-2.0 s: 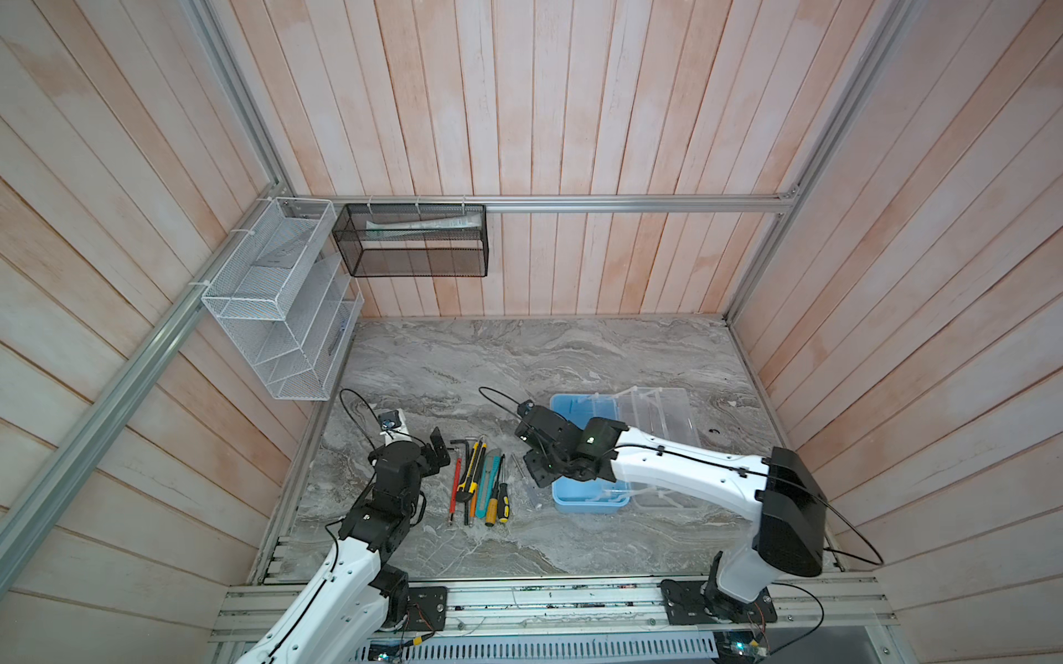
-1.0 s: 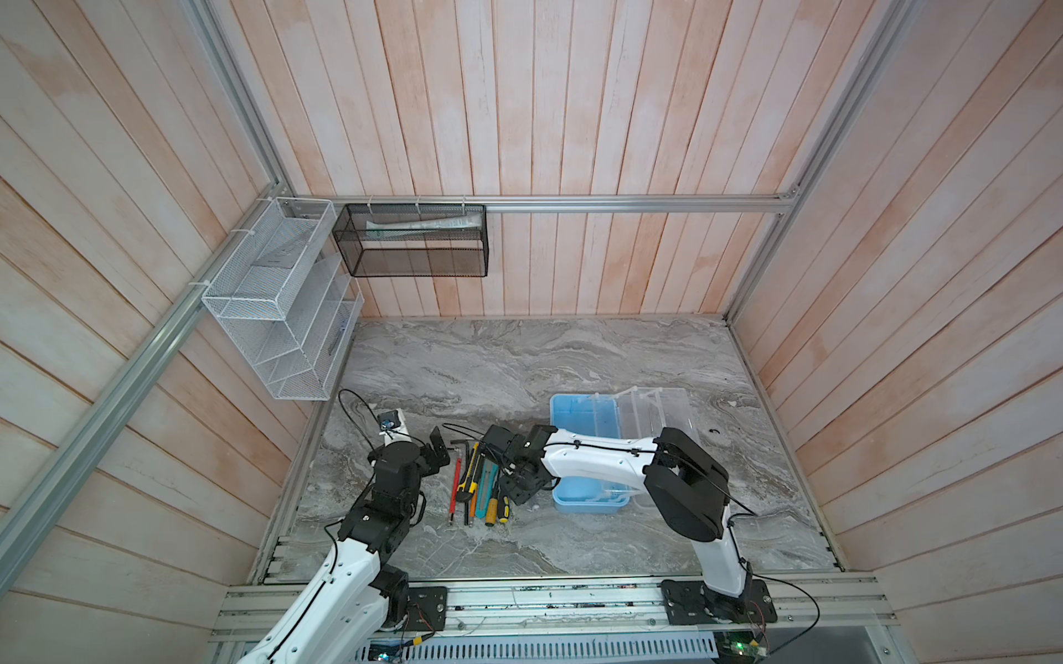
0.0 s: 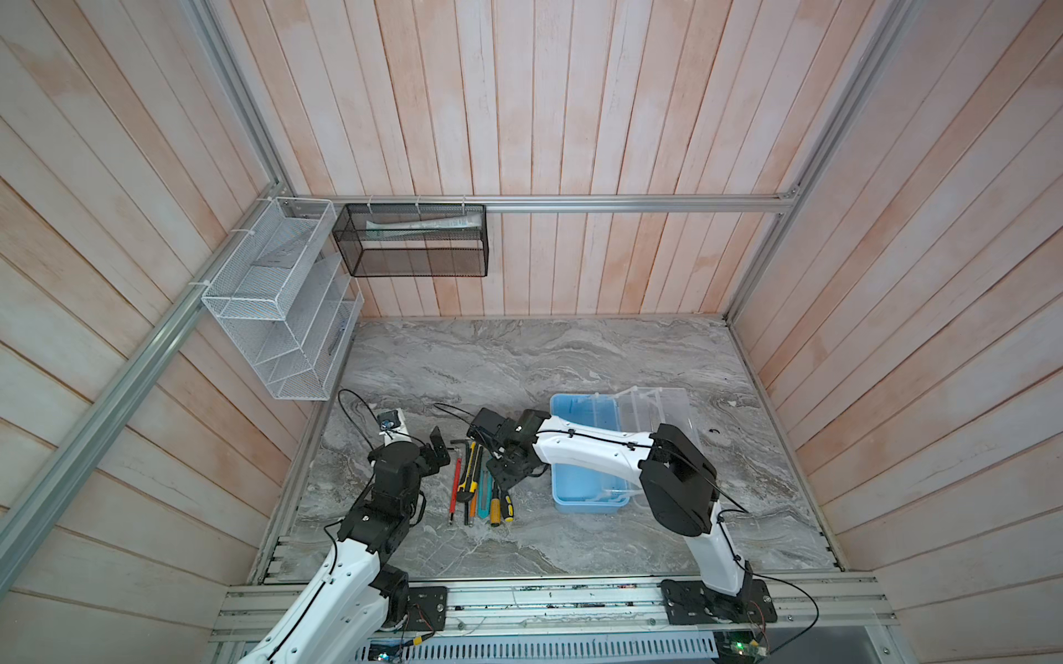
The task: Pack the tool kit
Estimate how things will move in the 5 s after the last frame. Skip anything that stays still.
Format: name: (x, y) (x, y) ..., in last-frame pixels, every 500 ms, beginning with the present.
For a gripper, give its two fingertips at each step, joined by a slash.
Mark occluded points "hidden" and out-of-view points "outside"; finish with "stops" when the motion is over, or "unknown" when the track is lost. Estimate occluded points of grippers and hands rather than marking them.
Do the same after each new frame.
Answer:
robot's right gripper: (509, 474)/(511, 473) (520, 432)/(522, 430) (608, 407)/(611, 407) (654, 422)/(657, 421) (655, 429)/(658, 429) (652, 421)/(664, 420) (552, 438)/(563, 434) (508, 502)/(519, 496) (496, 497)/(507, 491) (504, 496)/(515, 490) (505, 491)/(516, 484)

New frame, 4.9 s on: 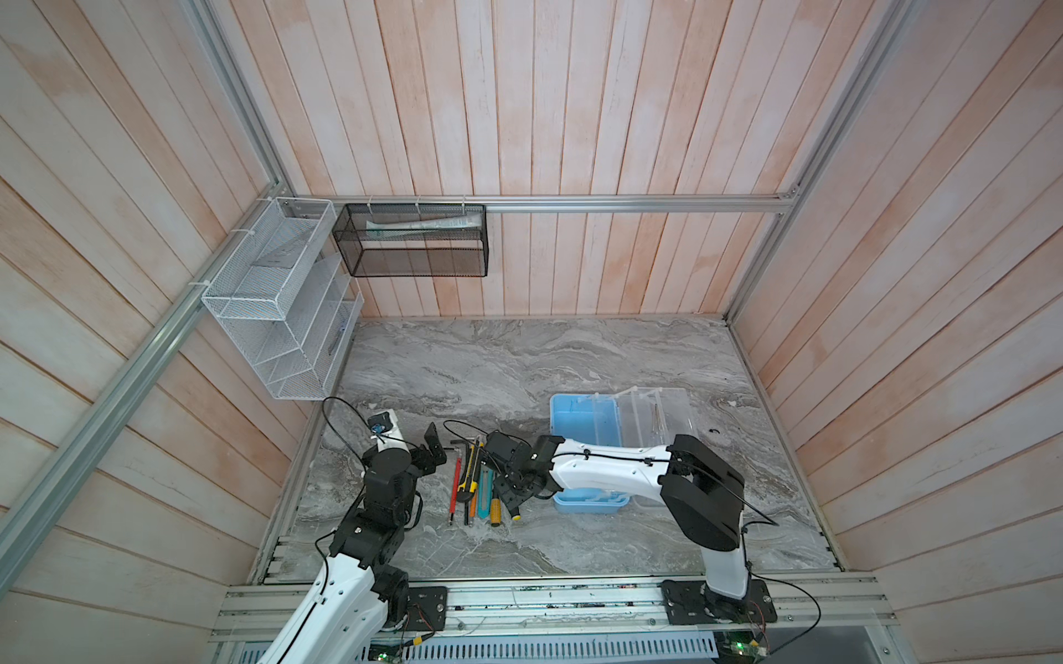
black and yellow screwdriver: (507, 491) (507, 491) (518, 477) (530, 462) (557, 443) (634, 416) (675, 425) (679, 437) stops
robot's right gripper: (508, 492)/(519, 485) (498, 492)/(509, 485) (505, 489)/(507, 488) (516, 478)/(518, 477) (547, 437)/(550, 437) (636, 407)/(639, 407) (677, 419)/(680, 419) (676, 430)/(678, 430) (665, 420)/(678, 420) (542, 445)/(554, 440) (496, 495)/(507, 487)

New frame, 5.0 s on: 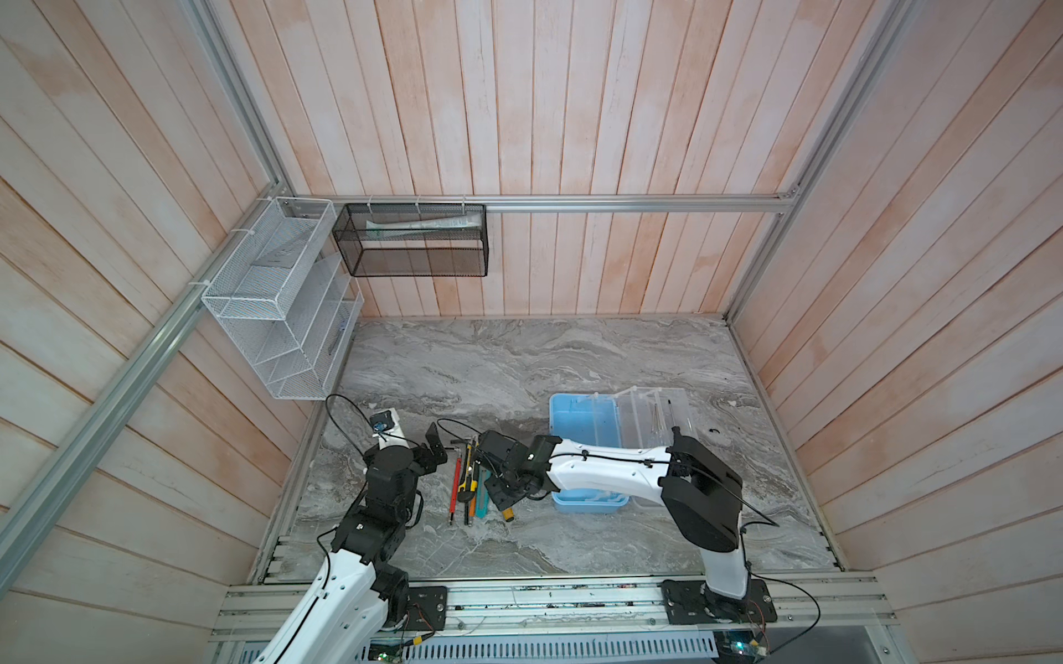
orange-handled screwdriver: (498, 490) (497, 490) (512, 472) (527, 454) (576, 434) (660, 417) (686, 415) (686, 420) (683, 425) hidden (681, 427)
robot's right gripper: (496, 495)/(507, 487) (492, 501)/(504, 494) (501, 498)/(505, 496) (515, 480)/(520, 478) (564, 436)/(569, 435) (662, 415)/(668, 416) (688, 416)/(695, 417) (688, 422)/(694, 422) (686, 428)/(698, 428) (655, 416)/(666, 416) (537, 449)/(549, 446)

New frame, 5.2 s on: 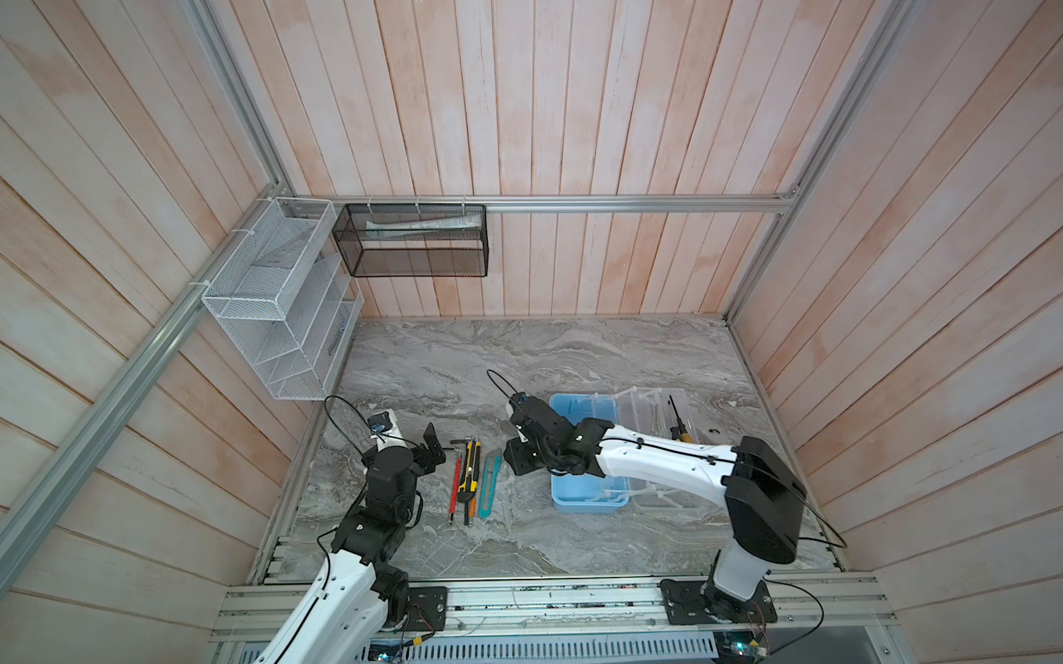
teal utility knife: (490, 485) (490, 485) (495, 484) (503, 481) (505, 479) (507, 476) (508, 476) (507, 476) (508, 475) (513, 469) (548, 446)
robot's right gripper: (505, 456)/(518, 451) (495, 476)/(509, 470) (489, 477)/(503, 471) (501, 473)/(514, 466) (493, 471)/(509, 462) (491, 479)/(507, 469) (493, 477)/(507, 467) (493, 473)/(502, 467) (494, 472)/(502, 467) (498, 464)/(507, 459) (535, 427)/(545, 425)

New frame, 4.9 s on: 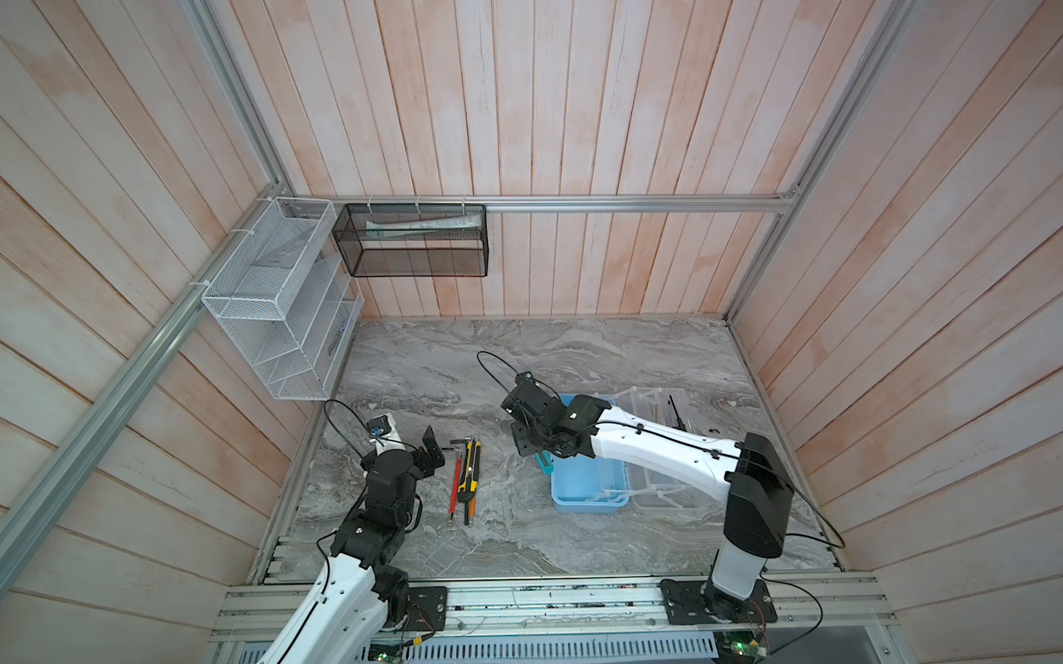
teal utility knife: (536, 447) (595, 442) (613, 453) stops
yellow and black utility knife: (468, 471) (468, 471) (468, 471) (468, 471) (468, 471) (468, 471) (468, 471) (472, 471) (503, 470) stops
robot's right gripper: (523, 433)/(533, 429) (587, 425)/(598, 424) (606, 433)/(617, 434) (604, 436)/(615, 436) (563, 415)/(580, 414) (479, 460)/(496, 454) (466, 464)/(482, 457) (475, 465)/(489, 457) (506, 460)/(521, 453) (494, 467)/(512, 459) (495, 474)/(515, 467)

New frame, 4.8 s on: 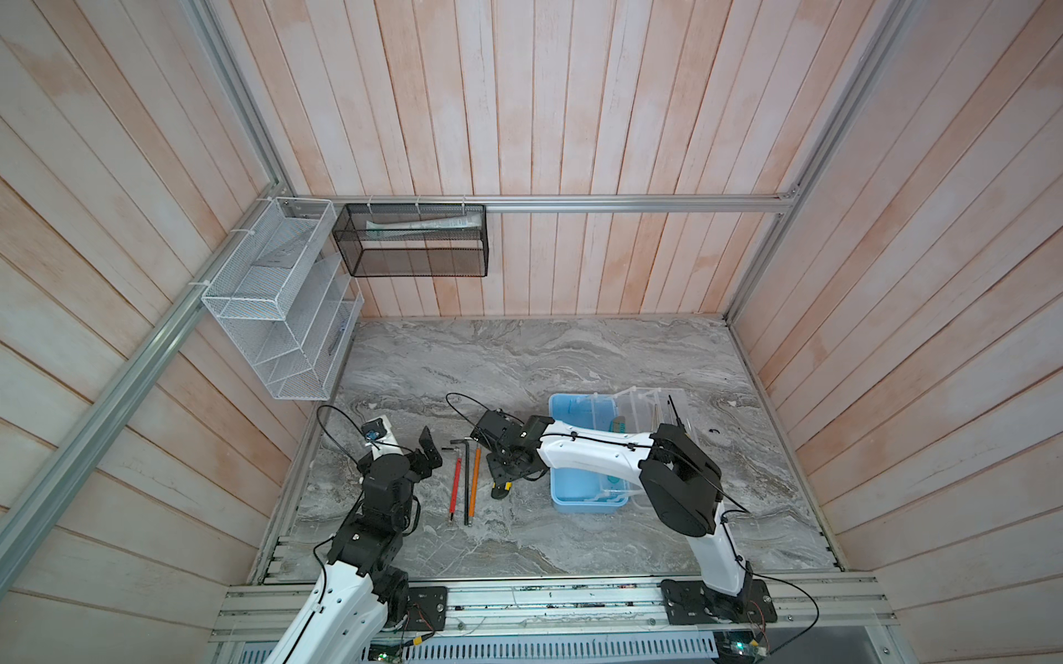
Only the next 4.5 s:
yellow and black utility knife: (500, 470) (500, 471) (500, 471) (501, 472) (507, 470) (516, 454) (567, 441) (610, 439) stops
robot's right gripper: (497, 473)/(516, 465) (489, 468)/(510, 461) (490, 472)/(509, 463) (492, 470)/(503, 465) (502, 469)/(513, 464) (507, 446)/(519, 441) (557, 426)/(570, 424) (608, 427)/(622, 427) (604, 433)/(617, 432) (597, 423)/(614, 422)

